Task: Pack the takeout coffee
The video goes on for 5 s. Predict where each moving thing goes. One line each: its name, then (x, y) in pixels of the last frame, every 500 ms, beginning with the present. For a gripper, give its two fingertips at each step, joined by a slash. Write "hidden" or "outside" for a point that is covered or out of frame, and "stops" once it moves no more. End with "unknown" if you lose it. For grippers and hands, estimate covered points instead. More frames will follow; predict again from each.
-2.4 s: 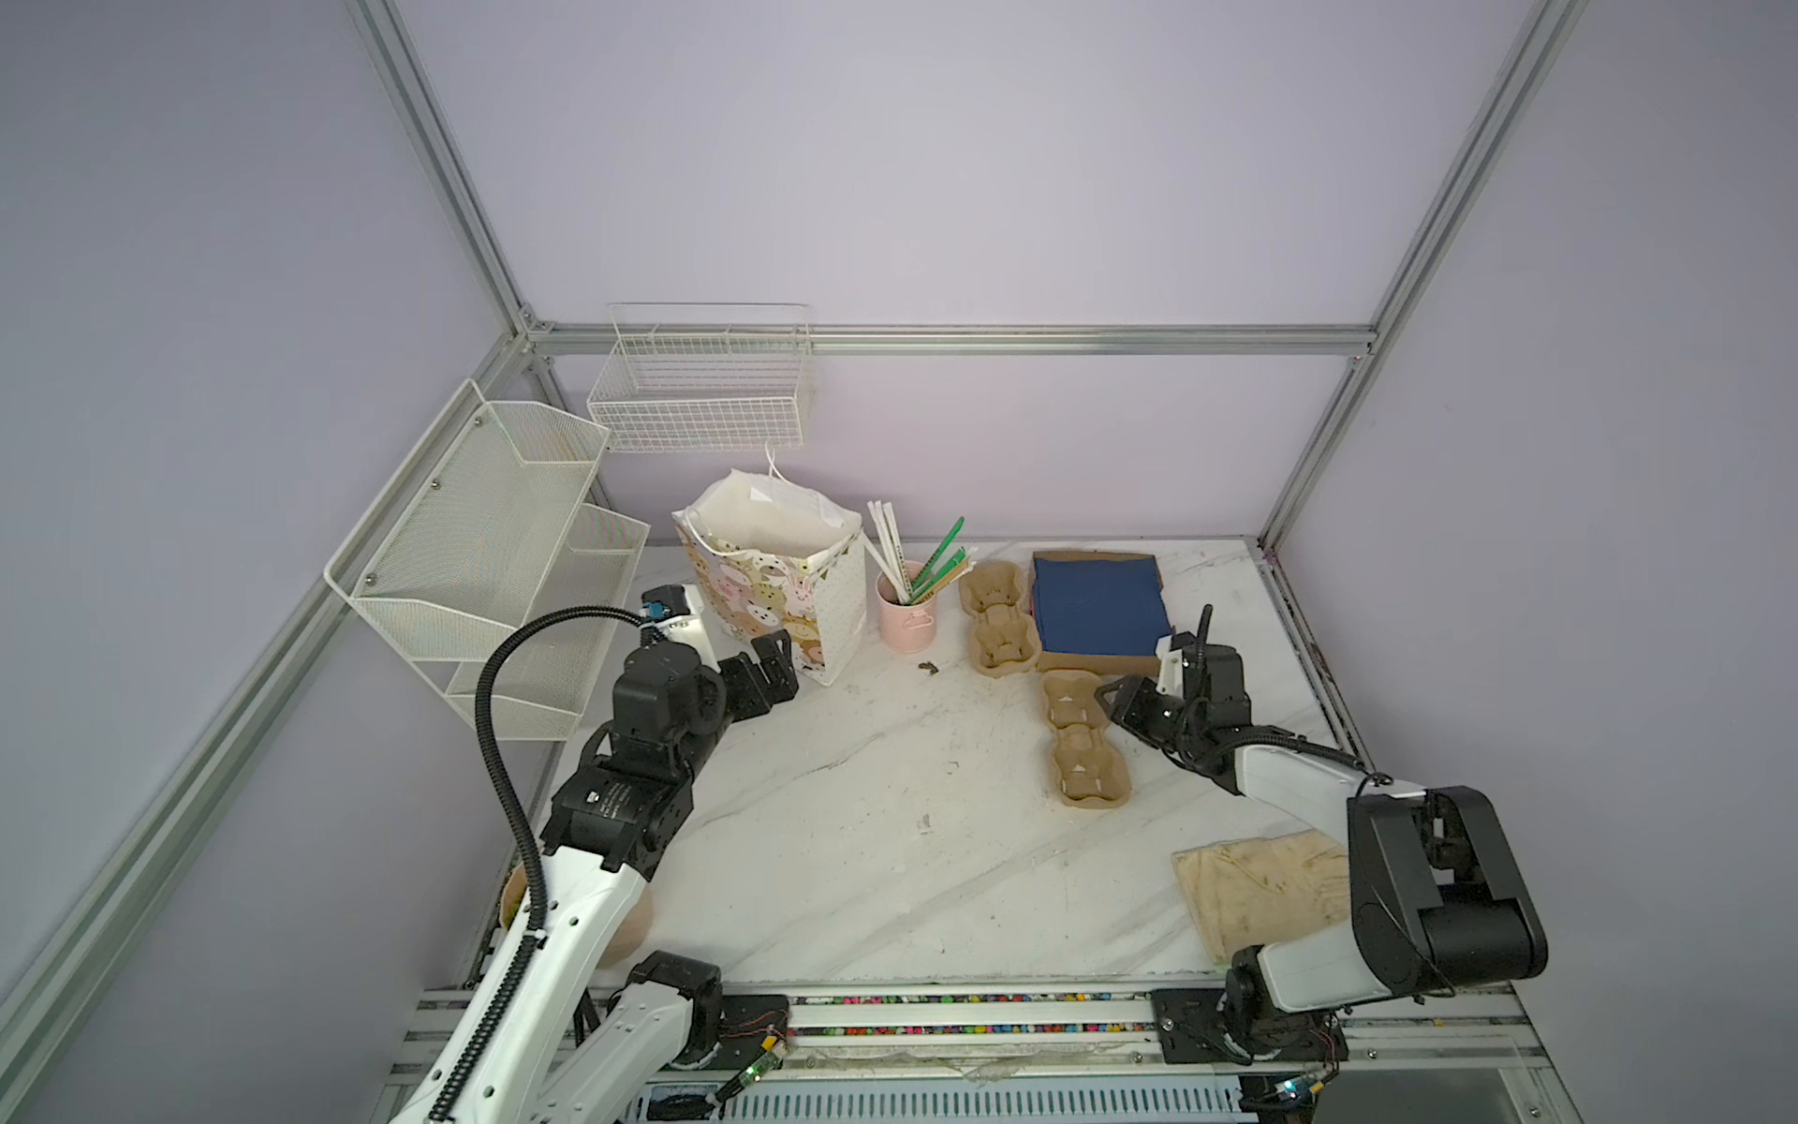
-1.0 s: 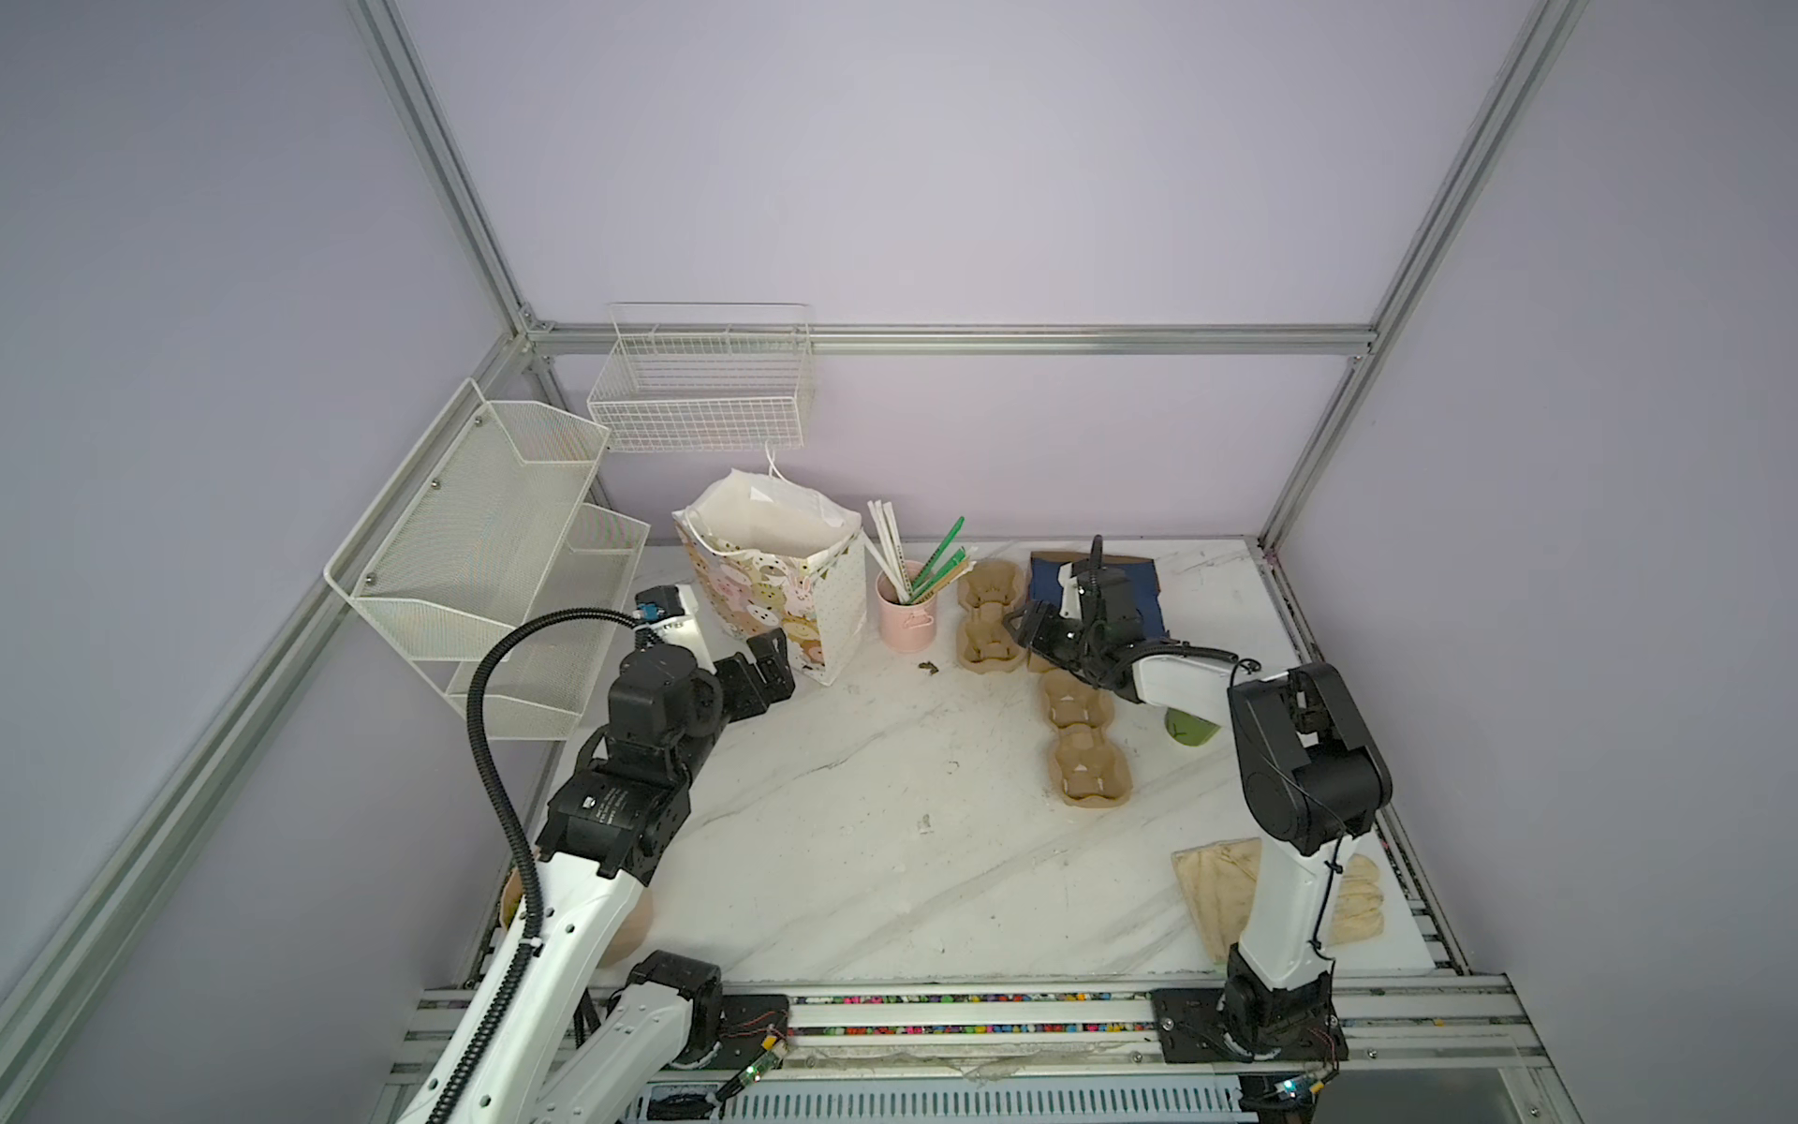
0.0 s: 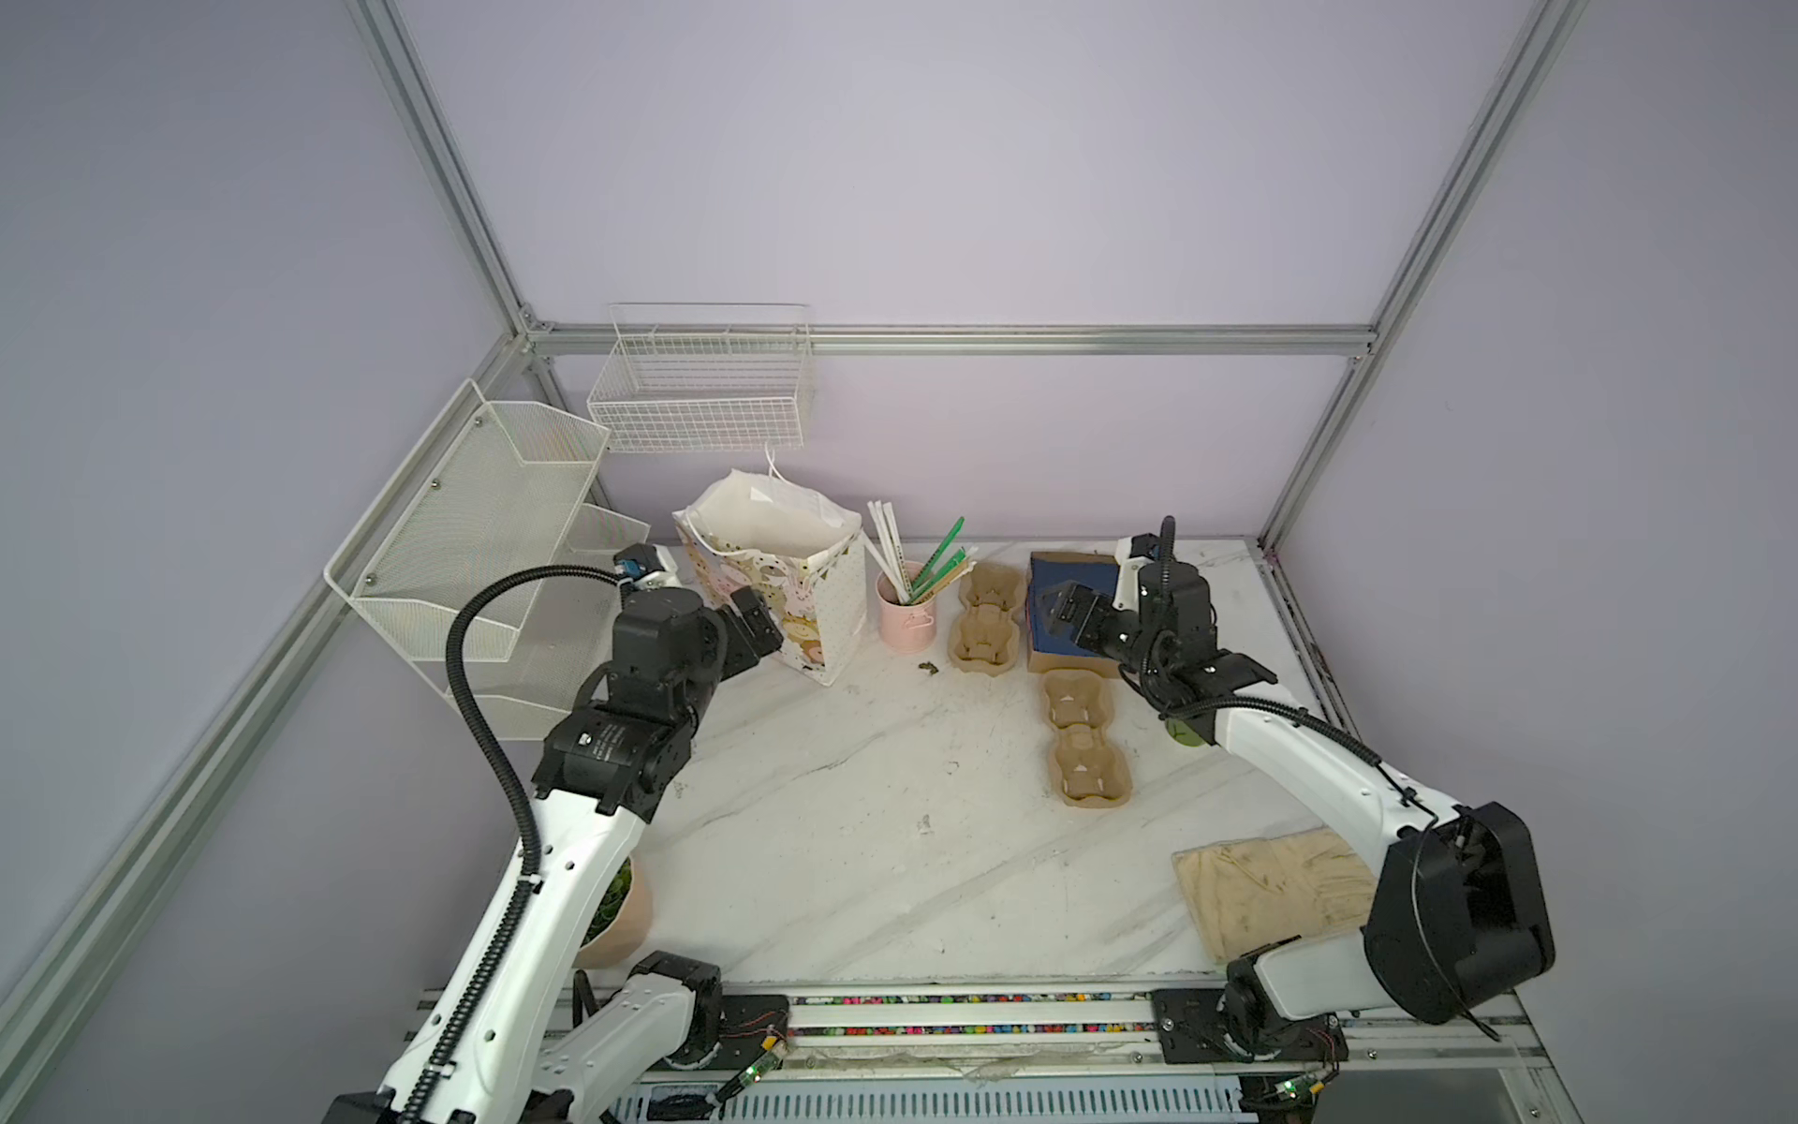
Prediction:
white patterned paper bag: (775, 576) (775, 576) (775, 576) (775, 576) (775, 576) (775, 576) (778, 576) (780, 578) (781, 582) (781, 589) (808, 634)
robot's left gripper: (685, 631)/(760, 595) (670, 569)/(735, 524) (686, 568)/(740, 530) (711, 579)/(764, 543) (721, 578)/(769, 546) (724, 574)/(765, 546) (732, 570)/(760, 552) (735, 567)/(752, 556) (736, 567)/(743, 563) (734, 576)/(736, 575) (732, 612)/(734, 611)
robot's right gripper: (1039, 595)/(1091, 615) (1076, 609)/(1134, 626) (1076, 619)/(1133, 633) (1065, 626)/(1121, 638) (1055, 632)/(1111, 642) (1049, 636)/(1105, 645) stops

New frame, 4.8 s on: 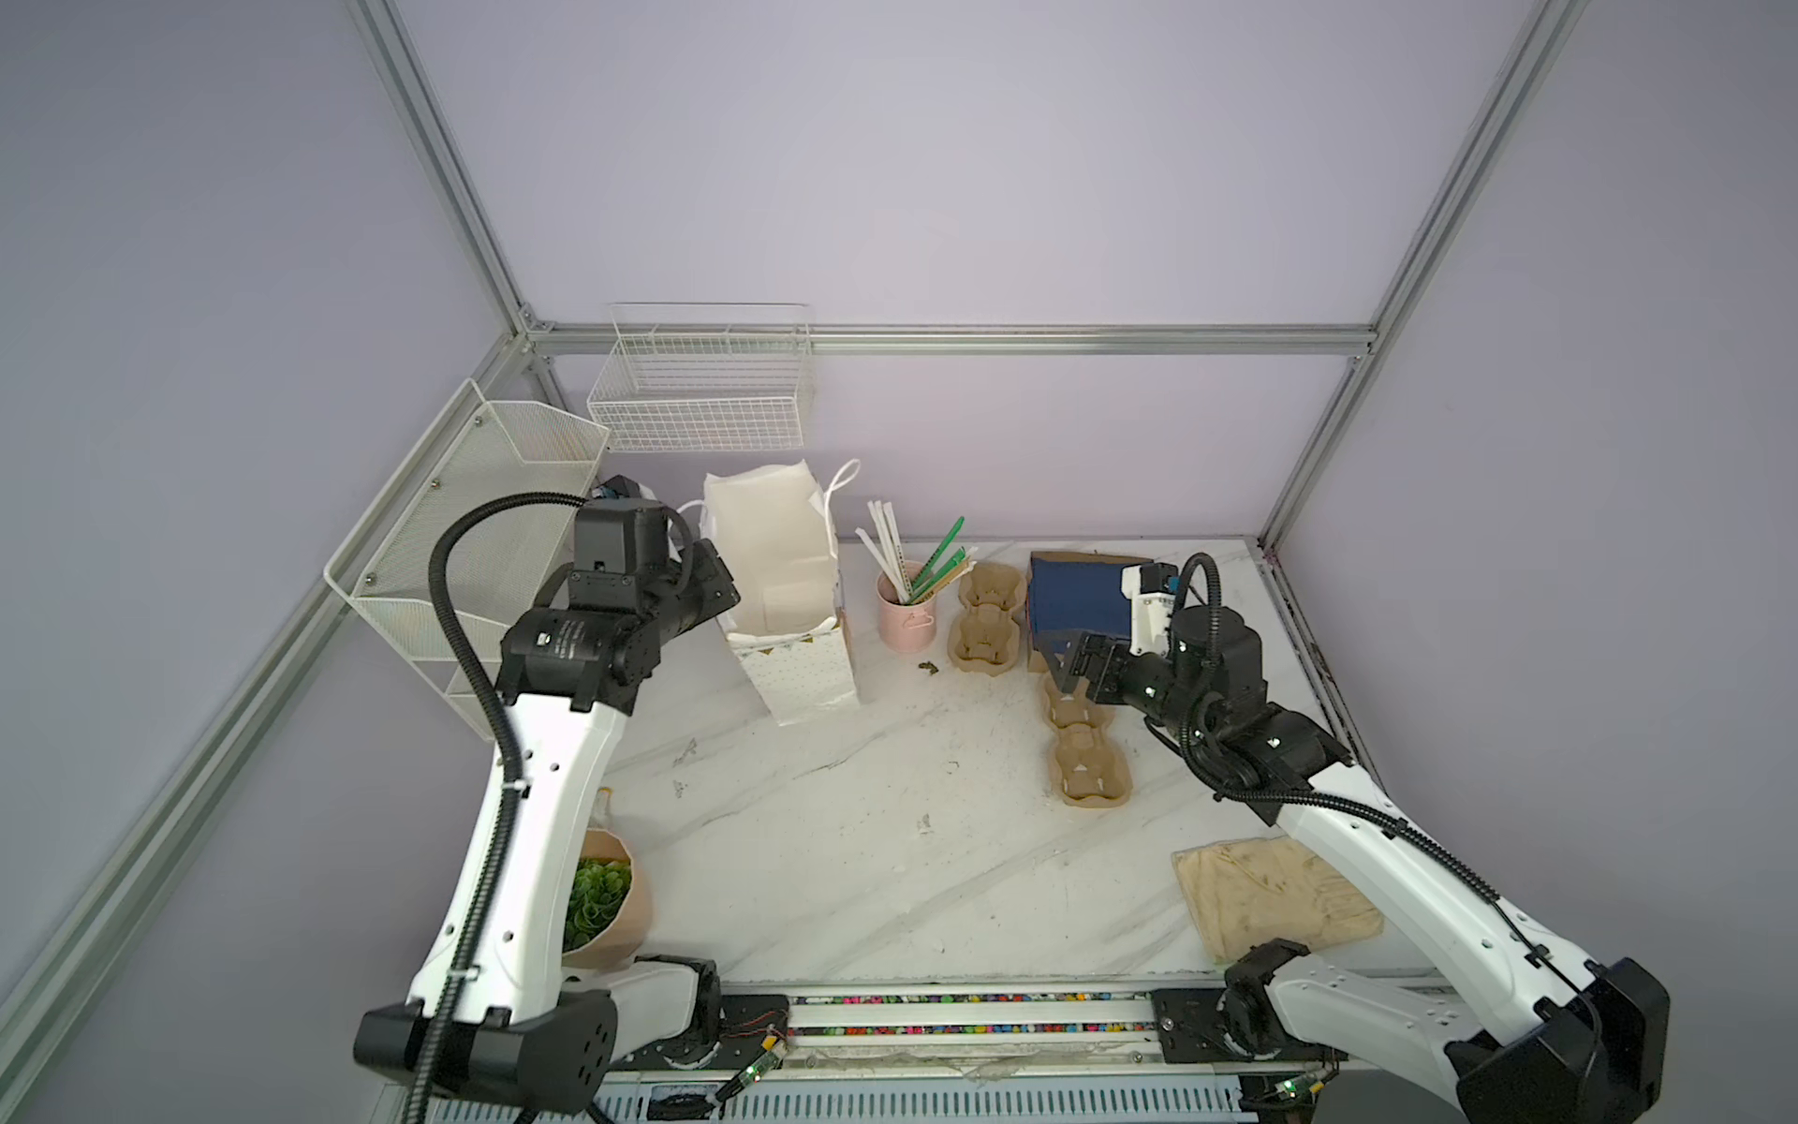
white patterned paper bag: (781, 593) (848, 697) (893, 726) (916, 731) (922, 713) (938, 711) stops
robot's left gripper: (713, 577)/(715, 575) (776, 663)/(778, 662) (824, 692)/(826, 692) (845, 697)/(847, 696) (849, 695)/(851, 694) (851, 696)/(877, 681) (860, 681)/(928, 644) (846, 592)/(927, 575) (744, 570)/(844, 580) (688, 645)/(788, 649) (667, 649)/(769, 647)
robot's right gripper: (1037, 639)/(1091, 645) (1050, 642)/(1104, 650) (1067, 654)/(1125, 667) (1068, 664)/(1127, 677) (1071, 675)/(1132, 690) (1071, 695)/(1136, 713) (1068, 706)/(1134, 723) (1068, 723)/(1136, 740) (1061, 726)/(1130, 740) (1054, 733)/(1122, 741) (1050, 738)/(1118, 742)

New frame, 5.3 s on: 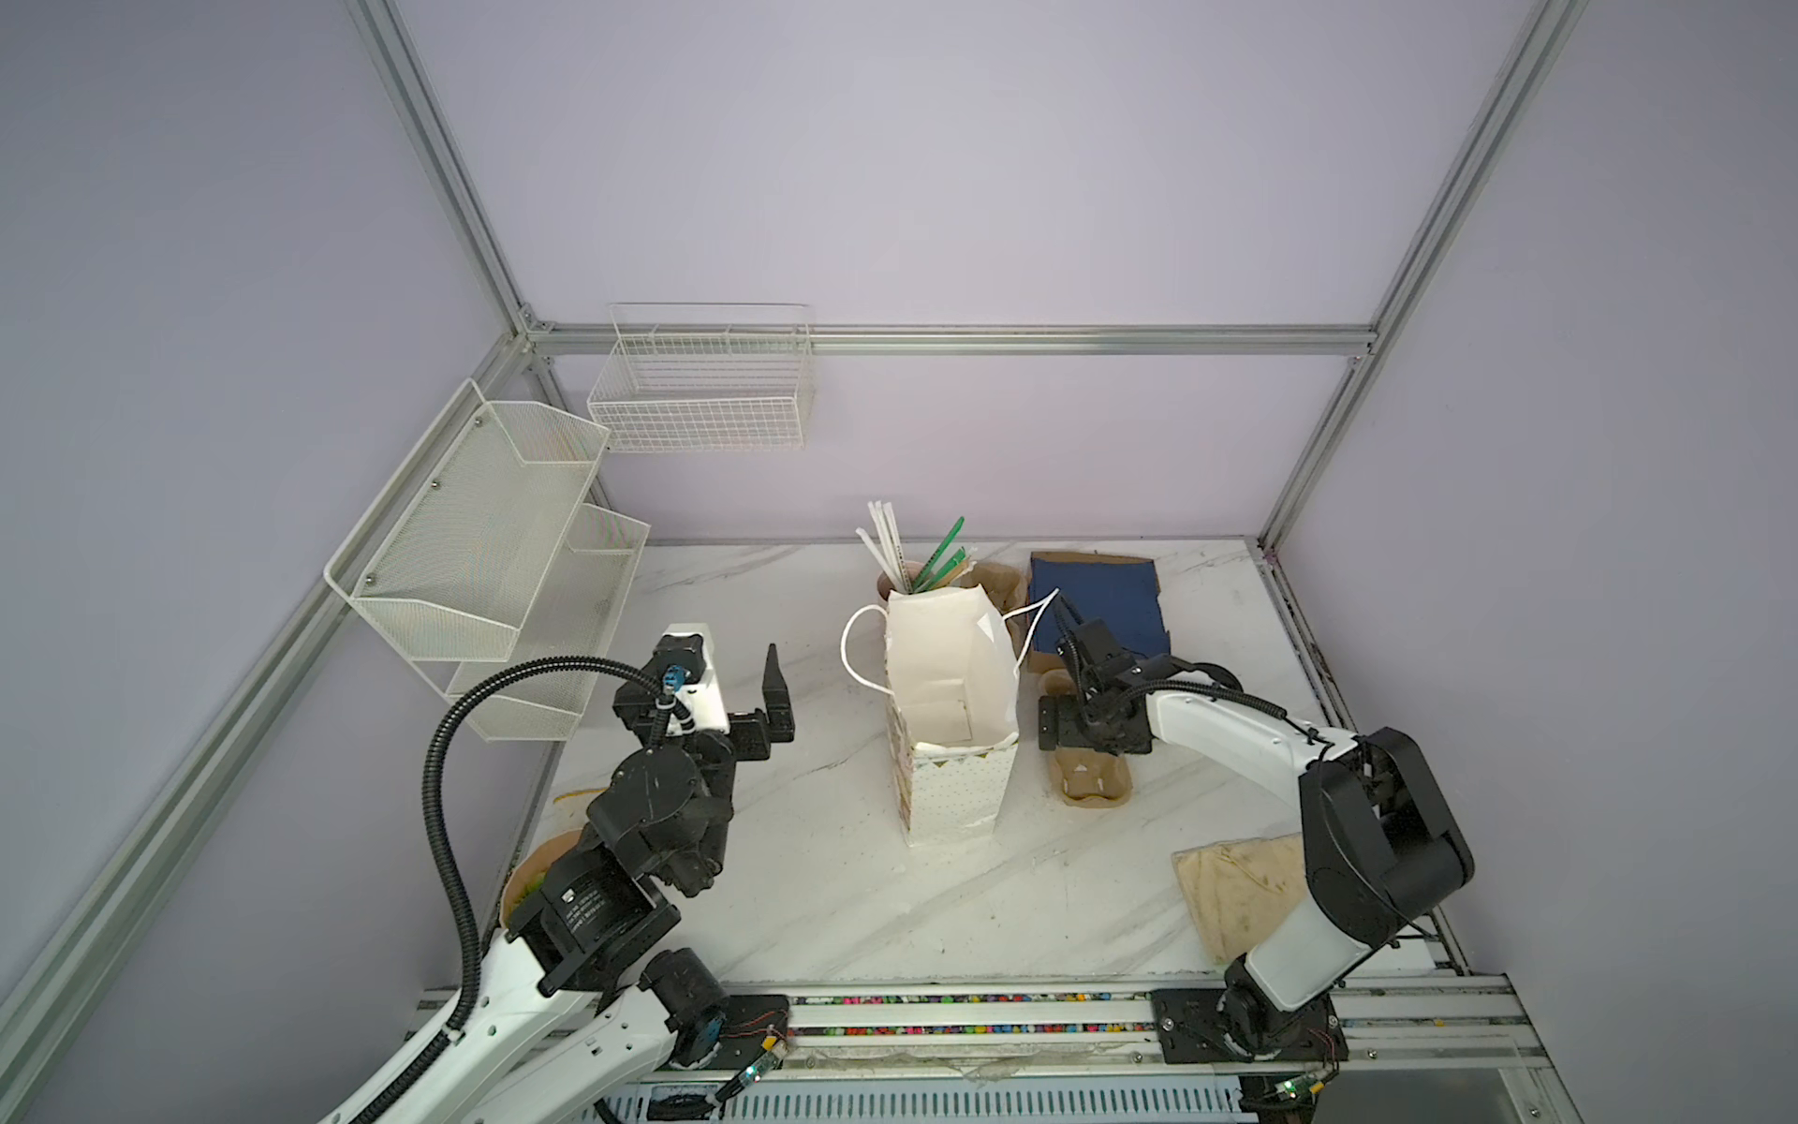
brown pulp cup carrier: (1082, 739) (1082, 739) (1079, 739) (1082, 733) (1110, 682) (1140, 620) (1137, 578) (1122, 546) (1055, 558) (990, 586) (970, 618)
robot's left gripper: (676, 647)/(777, 647) (687, 646)/(786, 648) (705, 647)/(802, 654) (739, 704)/(825, 704) (777, 776)/(848, 756) (821, 807)/(884, 783) (836, 815)/(898, 792) (858, 817)/(917, 794) (859, 804)/(921, 788) (778, 701)/(859, 696) (701, 693)/(793, 694)
robot's right gripper: (1046, 733)/(1113, 736) (1045, 735)/(1107, 736) (1047, 736)/(1103, 737) (1050, 730)/(1103, 733) (1074, 682)/(1131, 690) (1107, 613)/(1169, 624) (1114, 553)/(1174, 564) (1080, 540)/(1132, 547) (1013, 559)/(1066, 557) (948, 592)/(1006, 583) (928, 617)/(985, 605)

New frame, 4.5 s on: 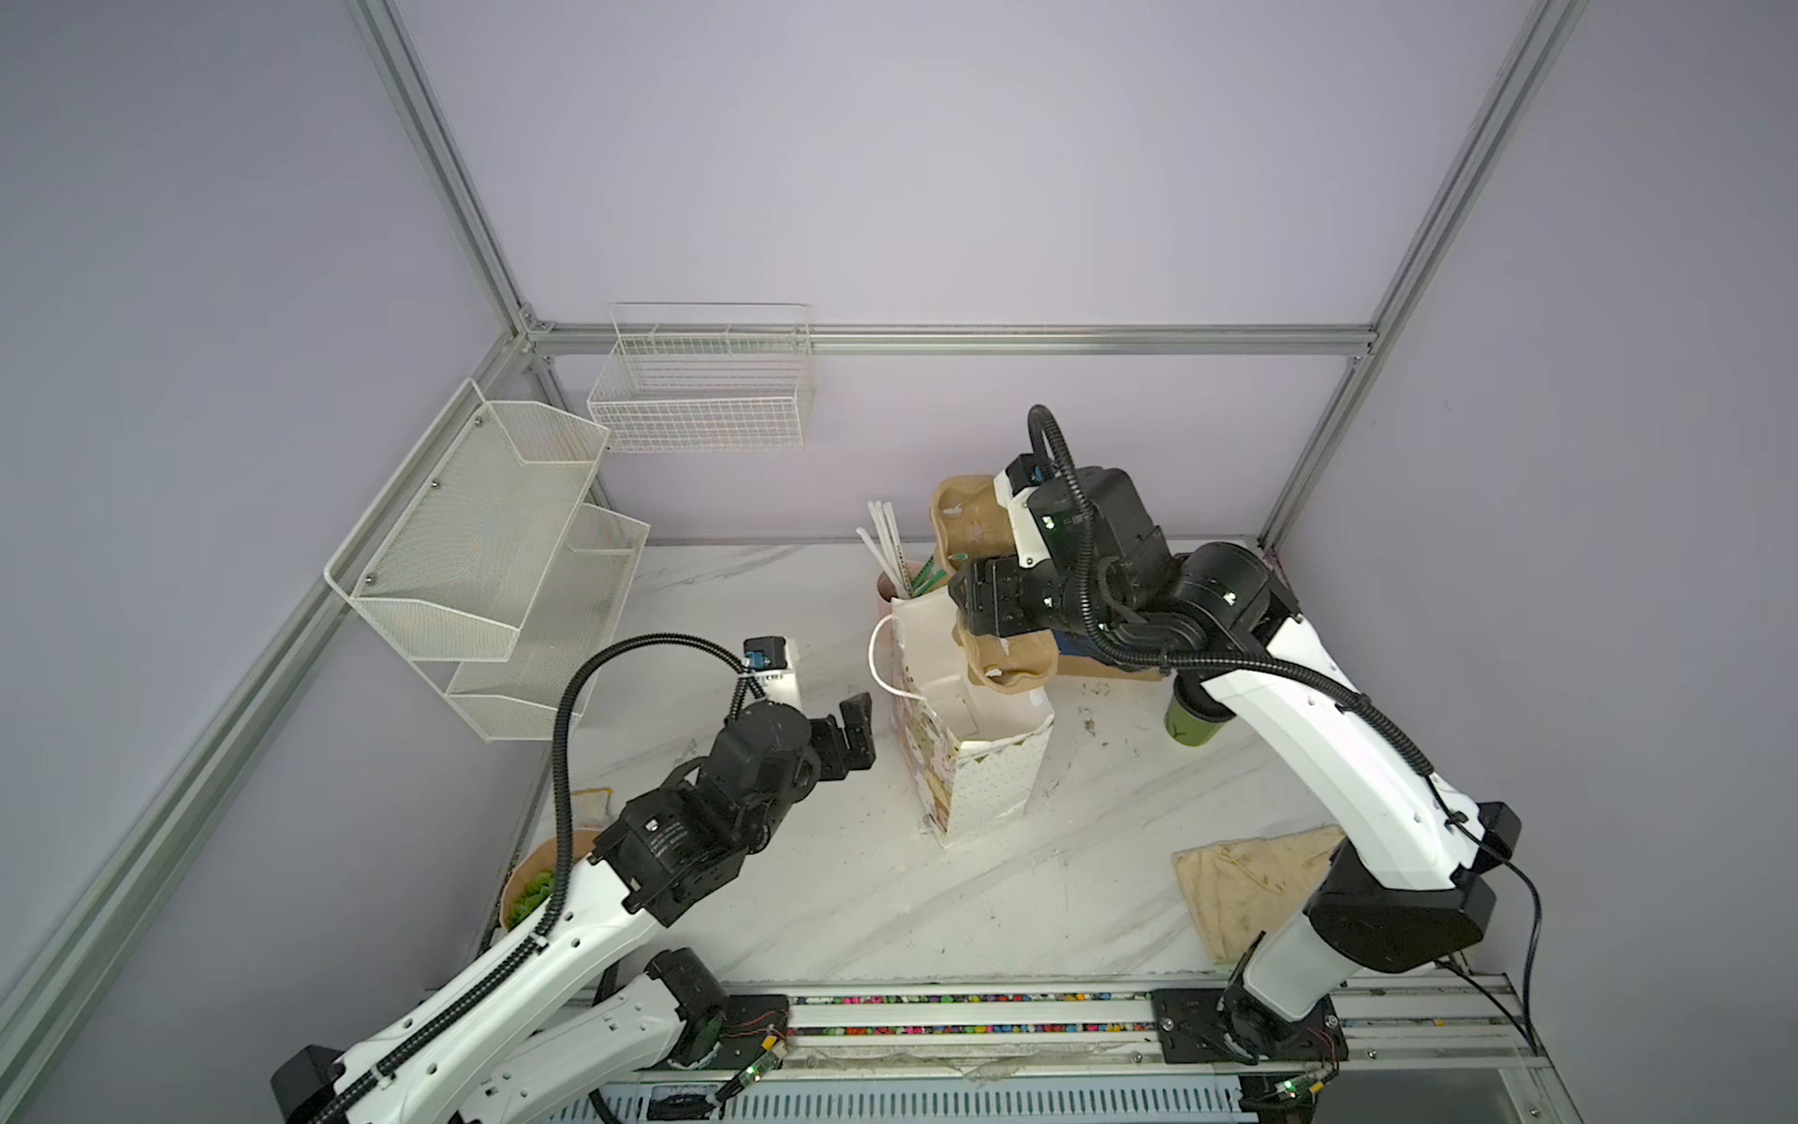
brown pulp cup carrier: (992, 584) (970, 615) (975, 650) (978, 659) (980, 669) (981, 678) (982, 686) (983, 693) (983, 685) (983, 660) (989, 673)
robot's left gripper: (788, 705)/(867, 699) (701, 693)/(793, 693) stops
robot's right gripper: (949, 589)/(1007, 580) (927, 616)/(984, 604) (934, 654)/(989, 639) (938, 667)/(992, 652) (937, 665)/(992, 650) (941, 691)/(995, 674) (941, 700)/(994, 682) (946, 710)/(998, 693) (943, 695)/(995, 679) (943, 660)/(997, 645) (950, 674)/(1003, 657)

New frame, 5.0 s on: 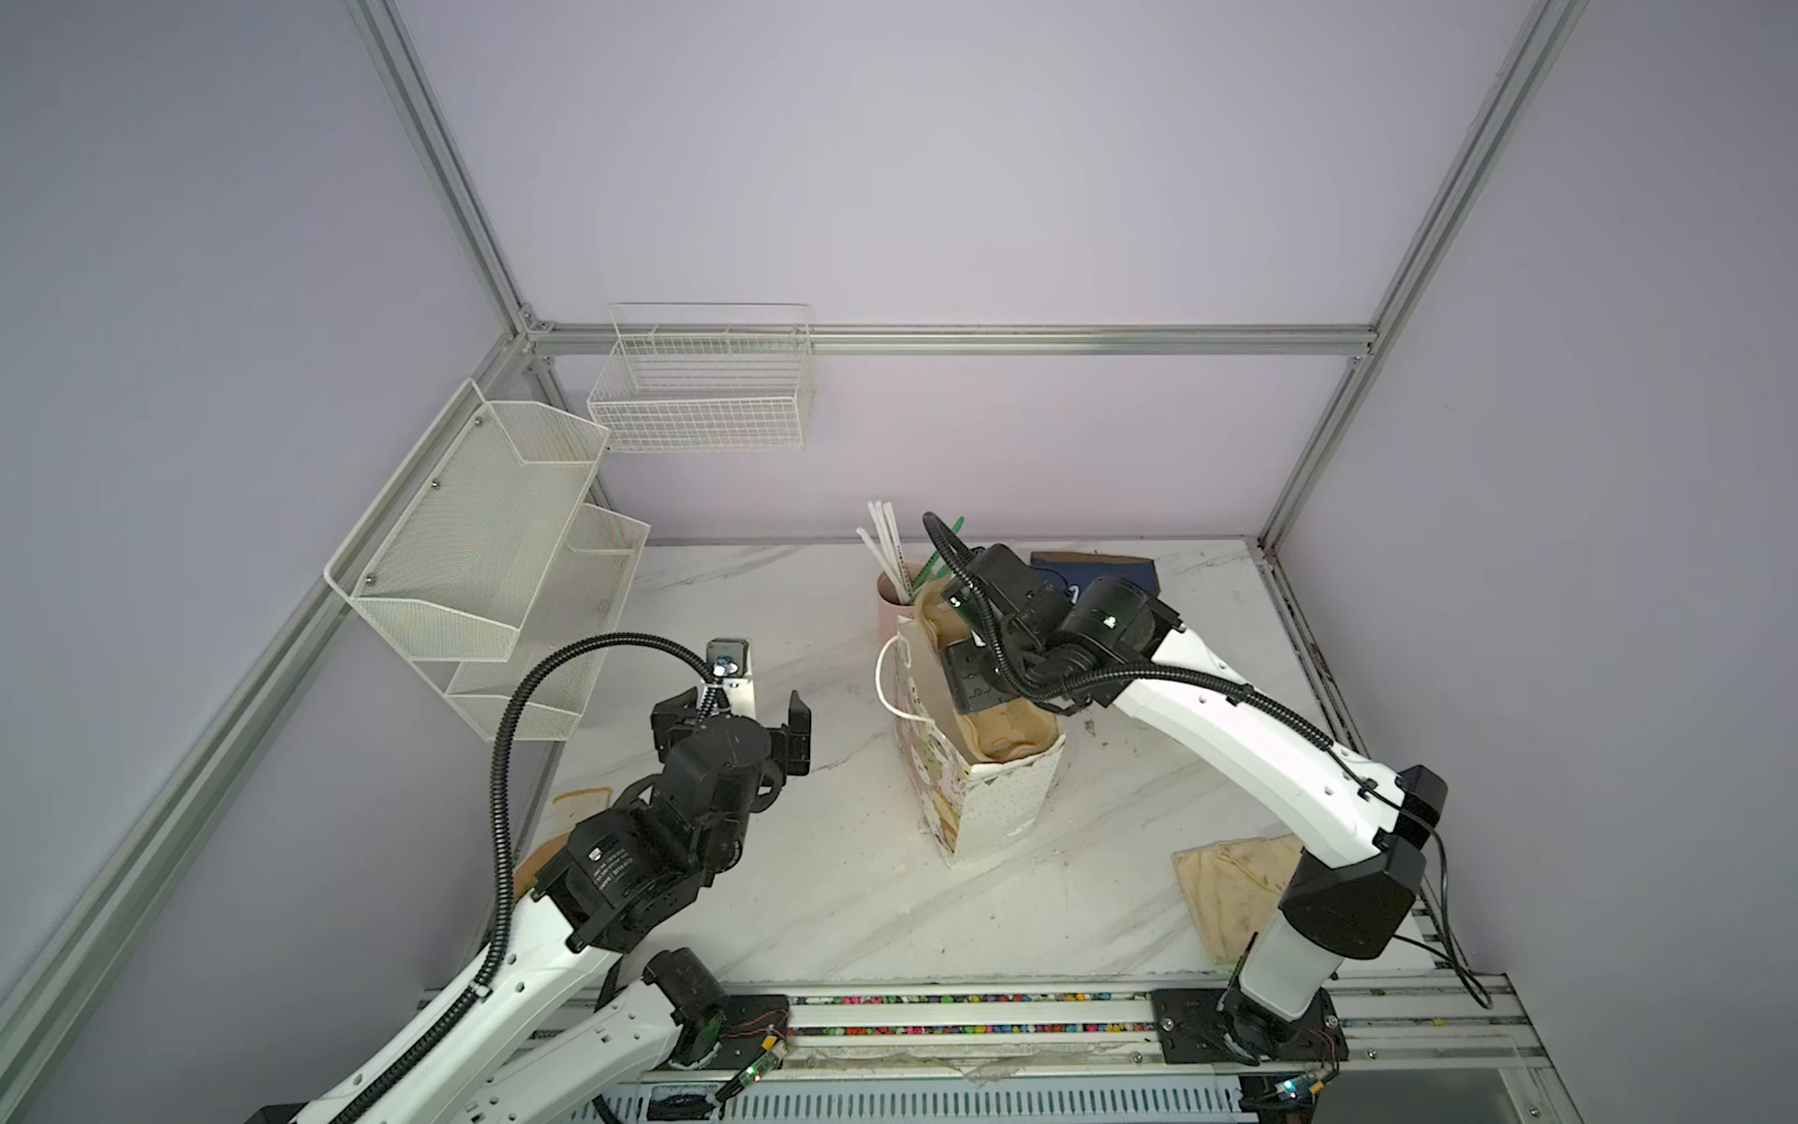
white patterned paper bag: (978, 733) (986, 756) (988, 756) (992, 760) stops
brown pulp cup carrier: (989, 674) (992, 714) (994, 724) (996, 734) (1000, 747) hidden hidden hidden hidden hidden hidden
robot's right gripper: (950, 679)/(1003, 662) (956, 720)/(1006, 700) (958, 729)/(1007, 709) (963, 747)/(1011, 726) (963, 765)/(1009, 743) (961, 789)/(1005, 767) (961, 801)/(1004, 780) (964, 815)/(1006, 794) (962, 823)/(1005, 803) (958, 823)/(1009, 801) (945, 801)/(1008, 776)

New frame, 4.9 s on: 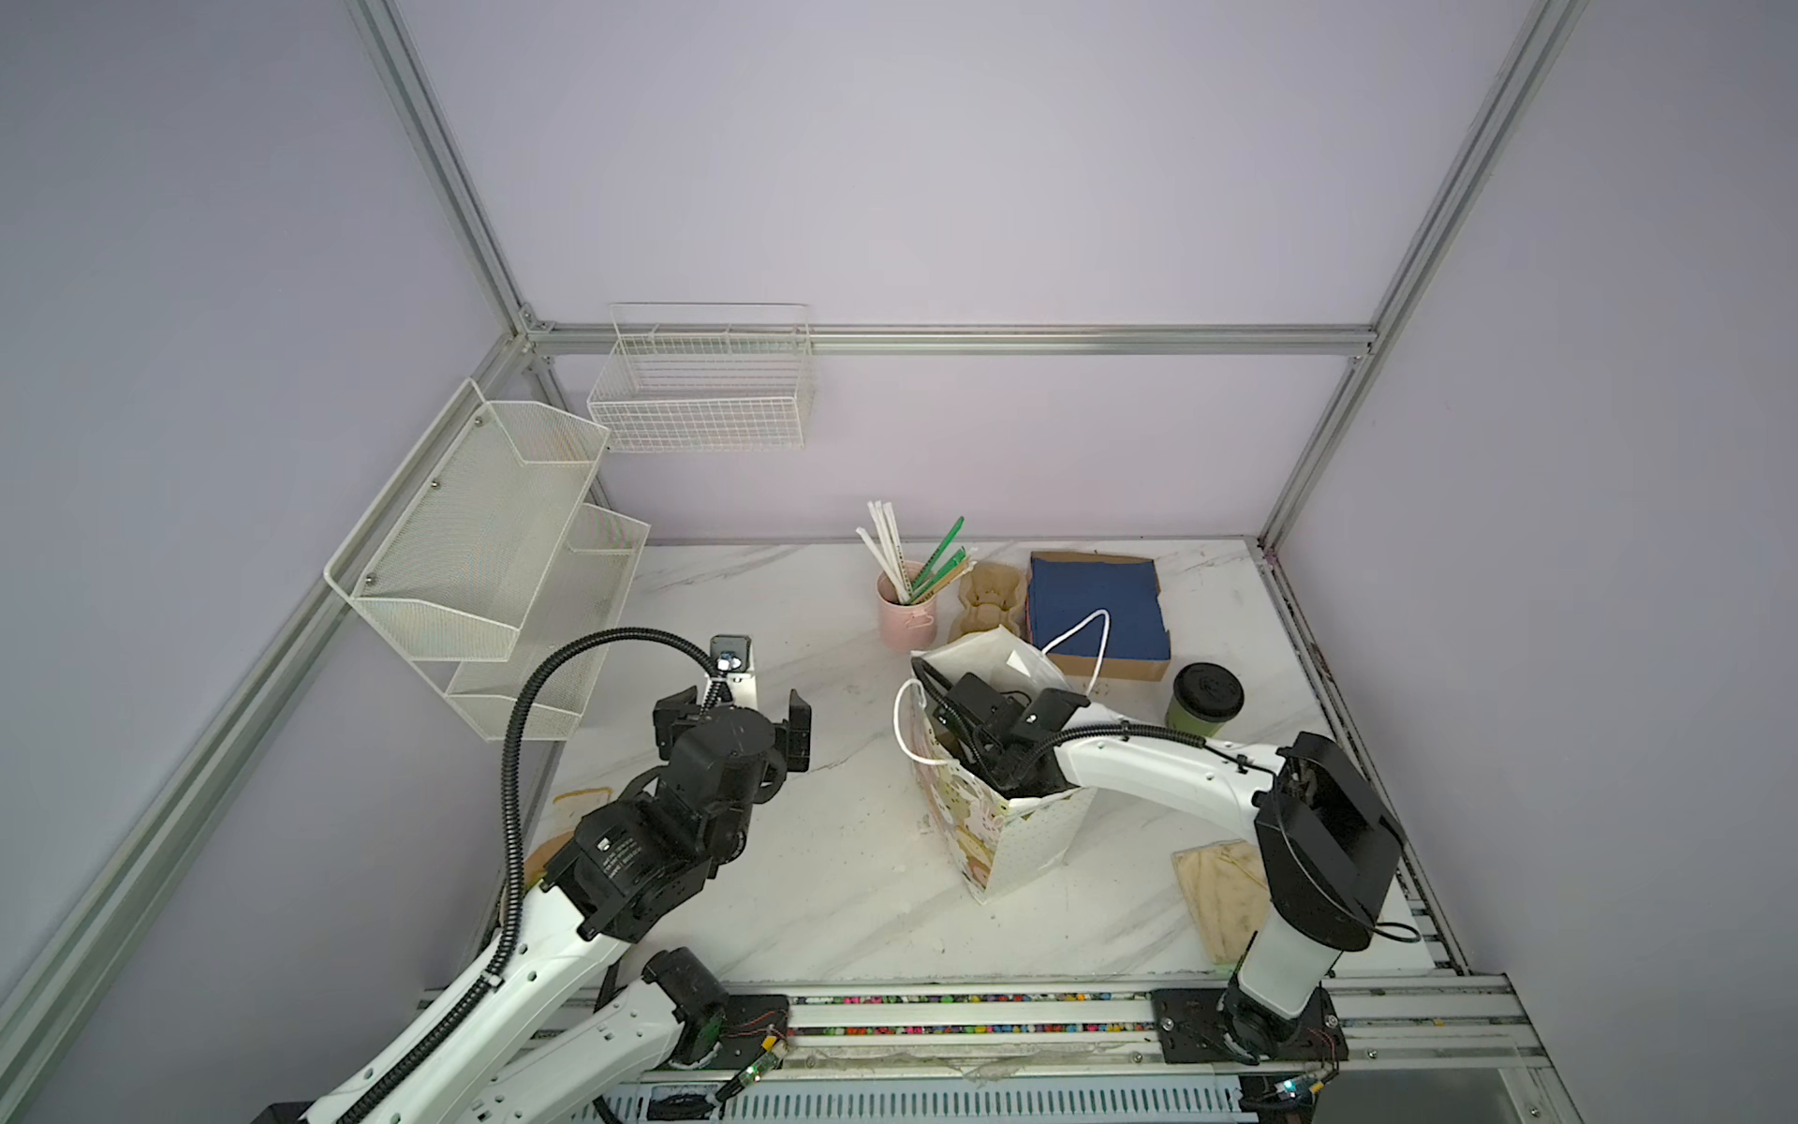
white patterned paper bag: (1000, 767) (997, 759) (992, 750) (987, 730) (993, 707) (992, 694) (985, 683) stops
robot's right gripper: (947, 808)/(1010, 783) (941, 772)/(1006, 749) (929, 734)/(996, 713) (928, 713)/(995, 693) (943, 688)/(1009, 667) (950, 661)/(1016, 639) (949, 640)/(1019, 620) (940, 626)/(1012, 606) (952, 594)/(1030, 577) (1086, 576)/(1169, 592) (1191, 640)/(1269, 677)

